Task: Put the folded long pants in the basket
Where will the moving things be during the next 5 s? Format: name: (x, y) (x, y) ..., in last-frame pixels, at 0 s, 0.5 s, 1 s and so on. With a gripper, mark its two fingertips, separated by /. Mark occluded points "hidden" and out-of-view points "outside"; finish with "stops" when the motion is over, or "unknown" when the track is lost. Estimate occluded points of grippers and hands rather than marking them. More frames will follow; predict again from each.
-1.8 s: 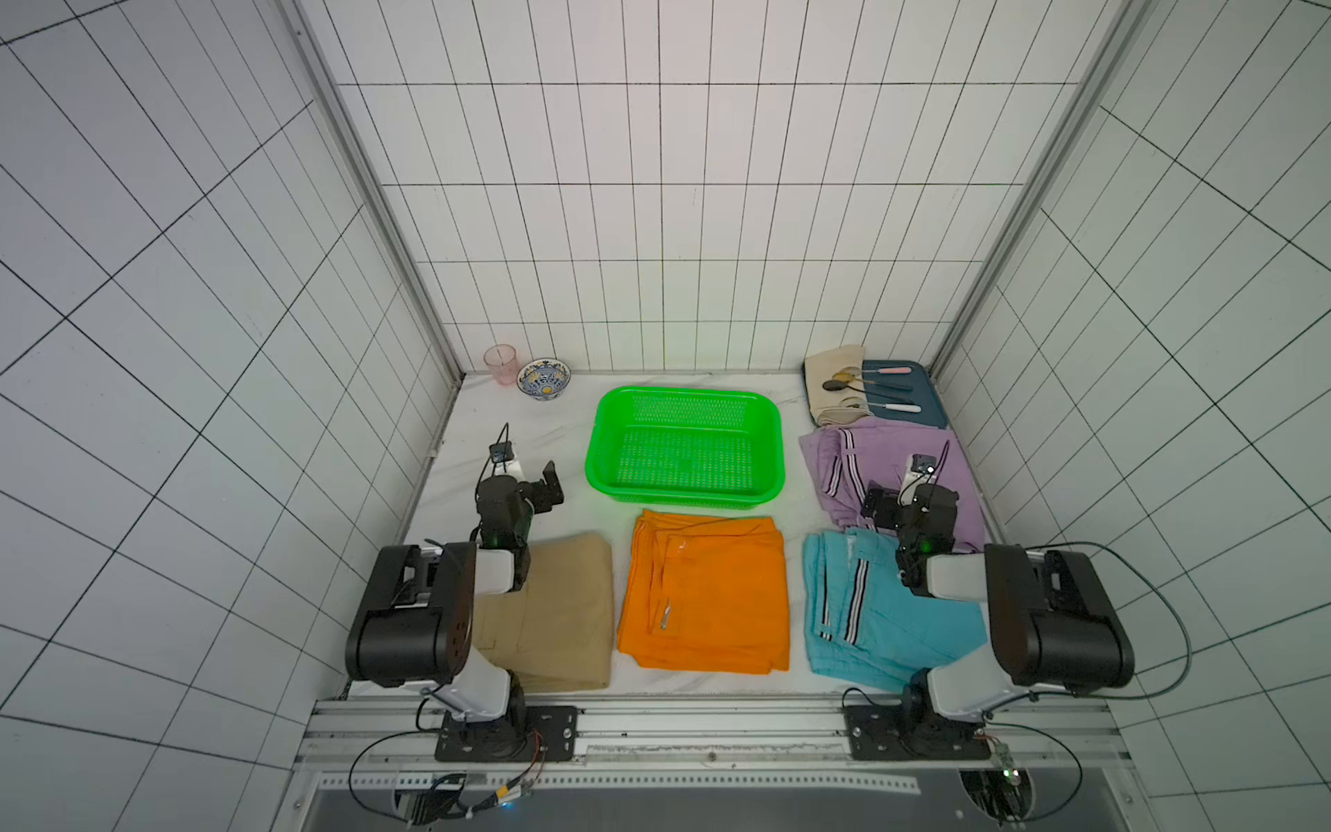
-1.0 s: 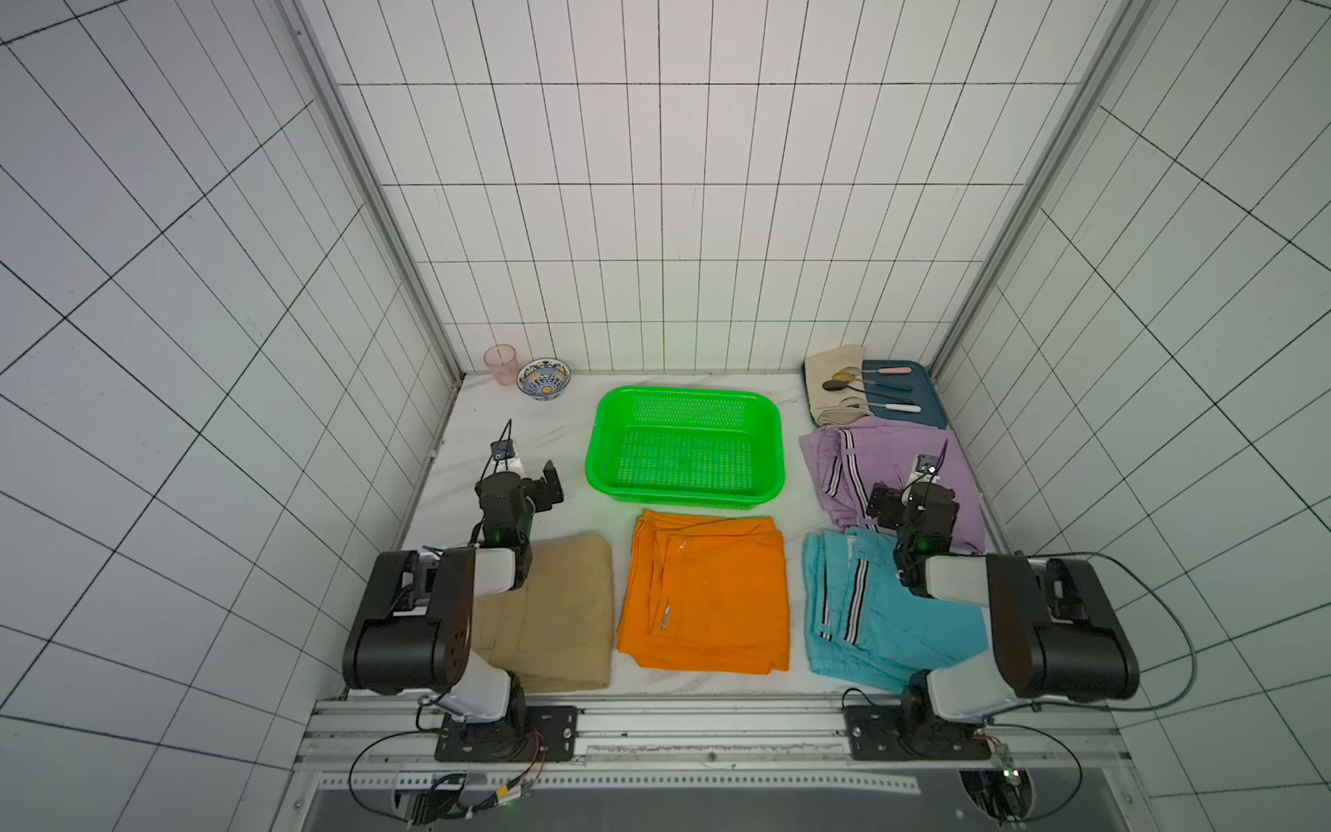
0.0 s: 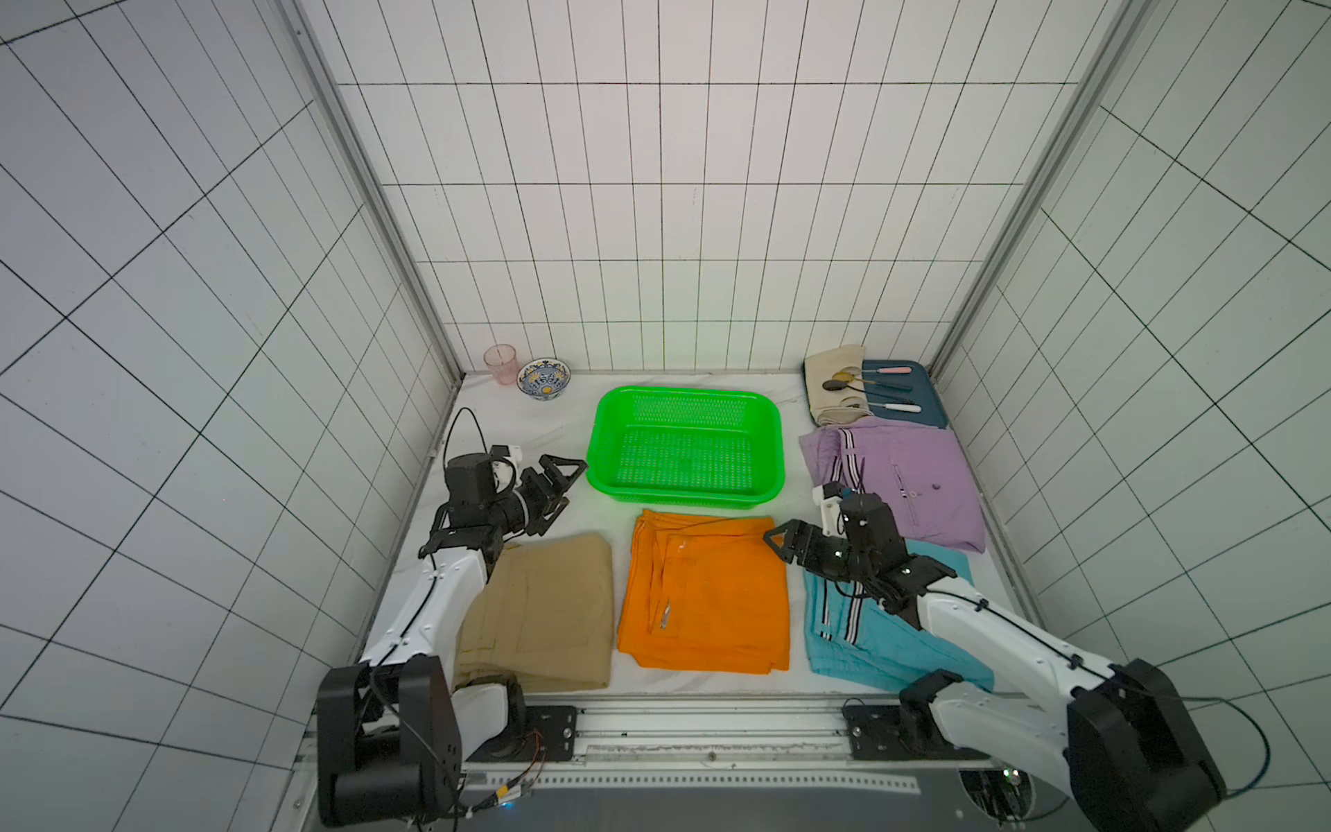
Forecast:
orange folded pants: (705, 593) (705, 593) (717, 588) (724, 584) (724, 584) (722, 587) (713, 585) (707, 505) (696, 443) stops
robot's left gripper: (566, 498)/(583, 464) (575, 498)/(593, 466) (618, 526)/(649, 503) (629, 570)/(665, 550) (656, 567)/(663, 563) (662, 561)/(666, 559) (660, 560)/(665, 559) (660, 473)/(666, 471) (641, 413)/(646, 410) (633, 415)/(637, 412) (644, 416)/(648, 413)
robot's right gripper: (764, 536)/(793, 549) (758, 559)/(785, 570) (781, 554)/(784, 555) (785, 553)/(788, 555) (780, 553)/(784, 554) (777, 549)/(780, 551) (767, 550)/(770, 551) (779, 475)/(783, 475) (745, 414)/(749, 414) (742, 407)/(746, 407) (749, 421)/(752, 421)

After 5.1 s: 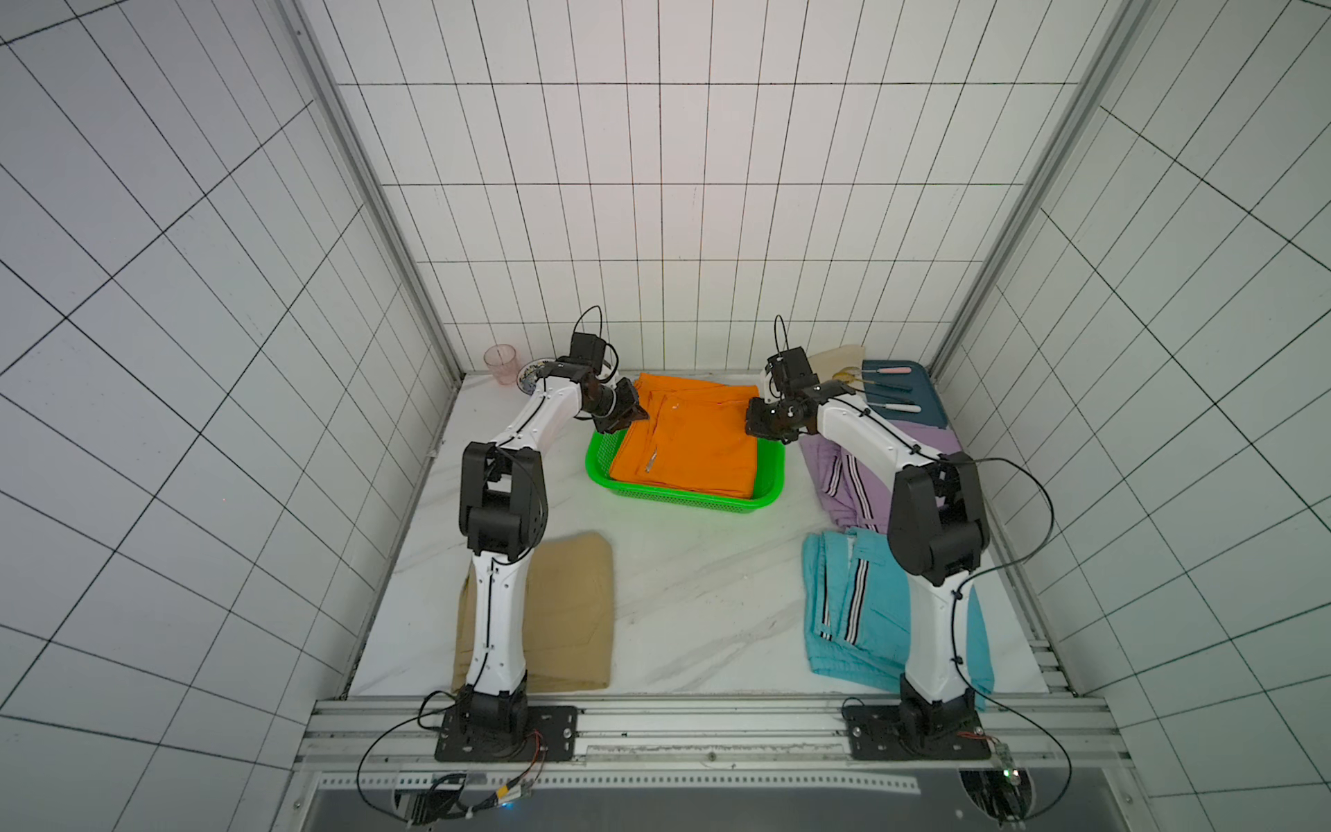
orange folded pants: (688, 437) (686, 443) (682, 453) stops
khaki folded pants: (537, 612) (537, 612) (537, 612) (537, 612) (537, 612) (537, 612) (537, 612) (537, 612) (535, 612) (598, 608) (678, 601)
robot's left gripper: (644, 418)/(648, 415) (641, 428)/(645, 425) (634, 427)/(638, 424) (633, 442)/(637, 438) (625, 456)/(632, 452) (610, 466)/(639, 450) (550, 446)/(596, 419) (493, 481)/(540, 446) (484, 478)/(530, 443) (496, 472)/(542, 440) (558, 560)/(599, 532)
robot's right gripper: (749, 426)/(753, 427) (747, 440)/(750, 440) (746, 445)/(749, 446) (744, 458)/(748, 458) (743, 449)/(749, 450) (734, 426)/(757, 426) (721, 419)/(753, 419) (620, 601)/(652, 585) (582, 618)/(612, 607) (636, 613)/(639, 612) (749, 598)/(753, 598)

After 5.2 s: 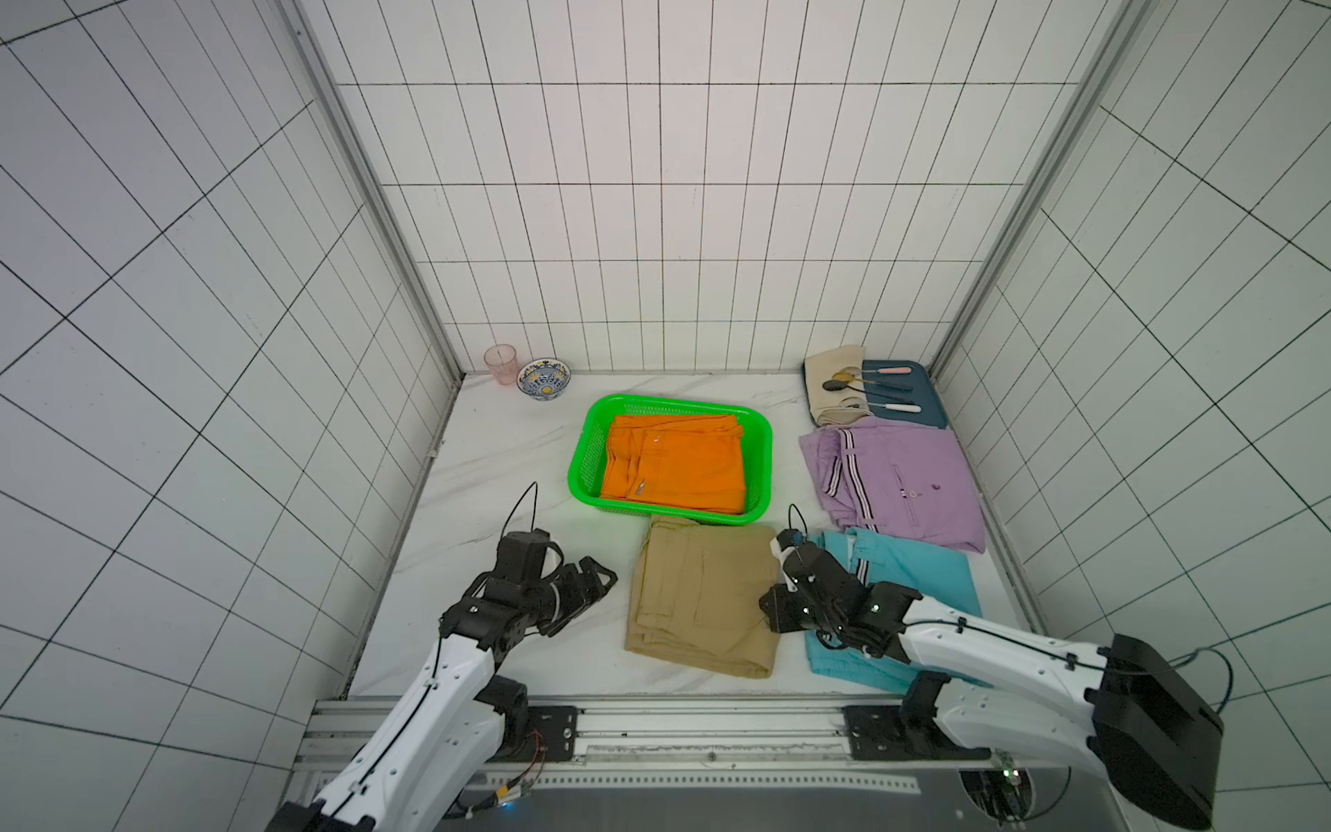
khaki folded pants: (705, 597) (703, 597) (703, 597) (695, 586) (683, 549) (685, 461) stops
robot's left gripper: (583, 603)/(616, 577) (609, 609)/(640, 585) (638, 595)/(655, 584) (642, 589)/(645, 588) (614, 529)/(617, 527) (628, 444)/(632, 441) (640, 436)/(644, 434) (630, 454)/(634, 452) (622, 443)/(626, 441) (622, 470)/(626, 468) (602, 446)/(618, 437)
robot's right gripper: (762, 604)/(766, 603) (759, 611)/(763, 610) (758, 611)/(762, 610) (755, 608)/(759, 607) (751, 554)/(755, 553) (739, 461)/(744, 460) (740, 450)/(744, 450) (734, 460)/(738, 460) (732, 450)/(736, 450) (727, 475)/(731, 475) (742, 444)/(763, 443)

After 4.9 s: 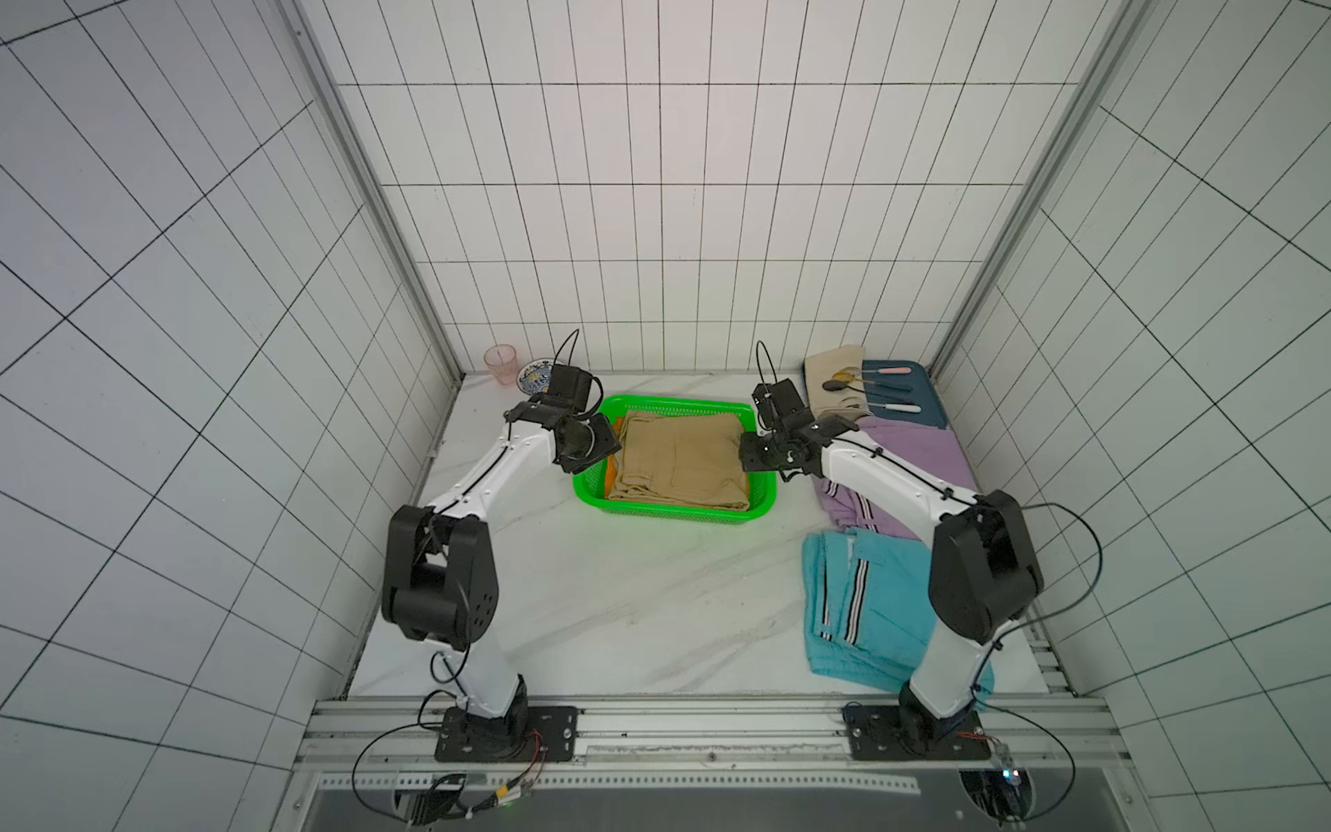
teal folded pants: (894, 612) (894, 612) (894, 612) (894, 612) (894, 612) (894, 612) (861, 612) (744, 606) (685, 599) stops
robot's left gripper: (597, 458)/(620, 445) (647, 468)/(648, 467) (638, 462)/(639, 462) (668, 542)/(707, 534) (745, 632)/(790, 627) (823, 621)/(861, 615) (796, 621)/(800, 620) (674, 602)/(679, 600) (619, 607)/(624, 605) stops
robot's right gripper: (739, 455)/(761, 454) (716, 496)/(728, 496) (723, 479)/(741, 480) (831, 436)/(875, 443) (849, 439)/(897, 449) (859, 439)/(907, 450) (856, 439)/(903, 450) (818, 496)/(849, 510) (773, 545)/(797, 563) (716, 561)/(733, 568) (726, 575)/(729, 576)

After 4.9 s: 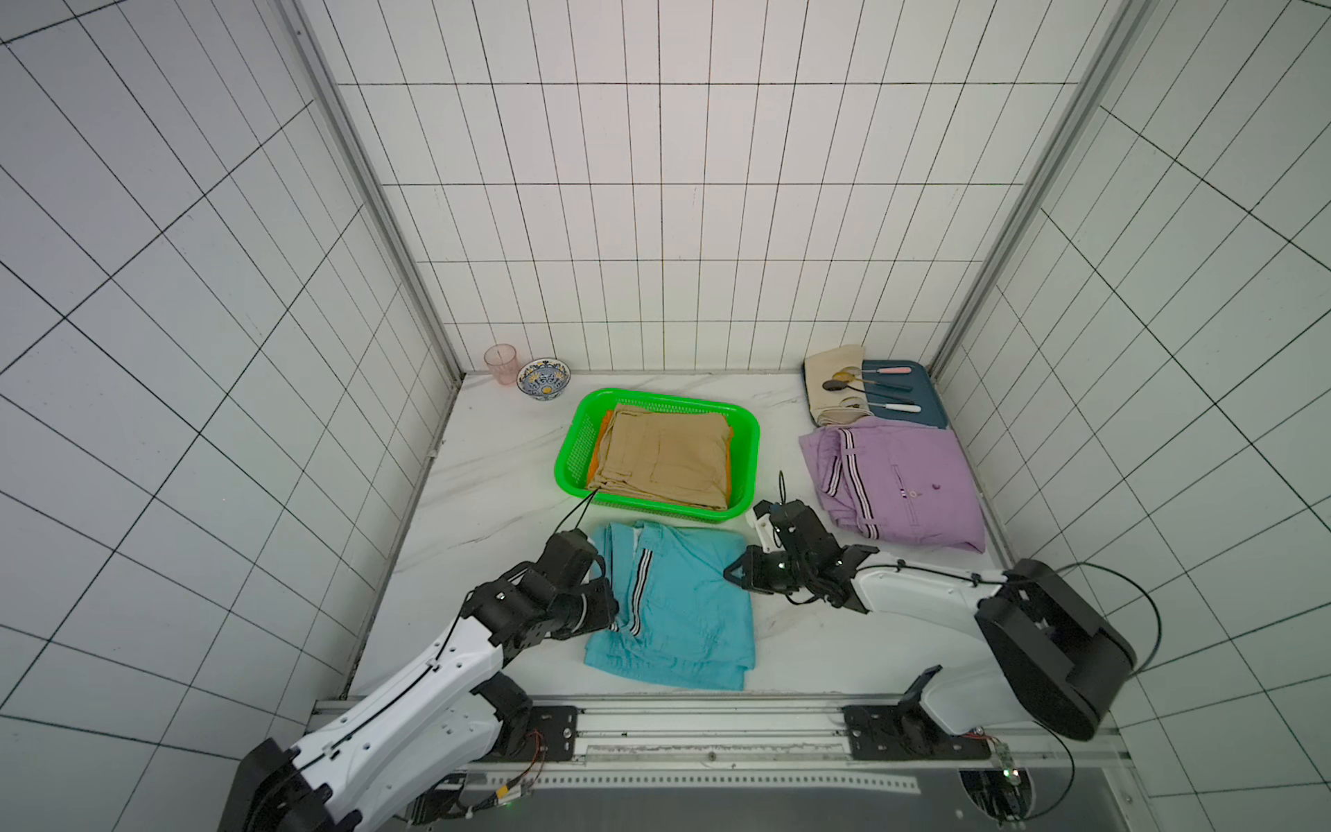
teal folded pants: (672, 605) (691, 560) (686, 464) (665, 442) (663, 449) (660, 446) (659, 445) (659, 447) stops
robot's left gripper: (611, 609)/(617, 607) (623, 562)/(628, 560) (619, 456)/(624, 454) (611, 434)/(615, 431) (608, 448)/(612, 444) (603, 451)/(606, 447) (602, 453)/(605, 450) stops
robot's right gripper: (724, 575)/(727, 576) (750, 531)/(753, 531) (750, 441)/(754, 441) (721, 419)/(724, 420) (722, 426)/(725, 427) (714, 418)/(717, 418) (720, 414)/(728, 416) (715, 439)/(722, 442) (718, 436)/(720, 437) (719, 458)/(721, 459) (720, 459)/(727, 461)

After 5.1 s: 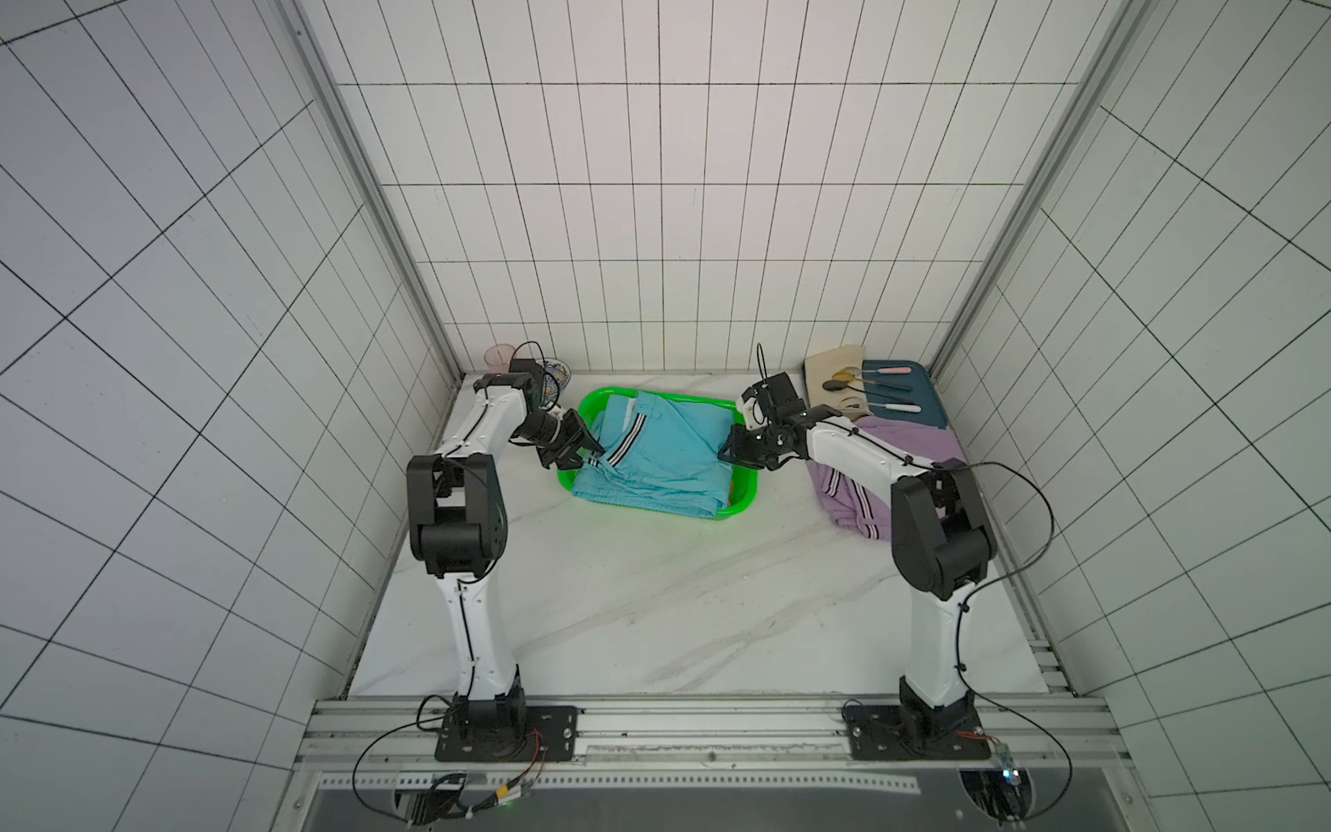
purple folded pants: (894, 483) (894, 483) (894, 483) (894, 483) (894, 483) (894, 483) (894, 483) (894, 483) (894, 482) (891, 477) (876, 508)
robot's left gripper: (591, 464)/(604, 451) (591, 448)/(592, 448) (613, 477)/(614, 477) (617, 467)/(617, 467) (630, 408)/(630, 408) (618, 427)/(619, 427) (662, 469)/(692, 452) (588, 493)/(640, 488) (584, 495)/(637, 488) (581, 493)/(635, 486) (603, 523)/(648, 516)
robot's right gripper: (722, 454)/(732, 456) (725, 424)/(740, 425) (690, 485)/(698, 487) (704, 471)/(714, 473) (717, 415)/(727, 417) (731, 413)/(749, 416) (826, 435)/(869, 458) (885, 501)/(908, 548) (871, 506)/(889, 552) (872, 518)/(872, 520) (870, 559)/(872, 562)

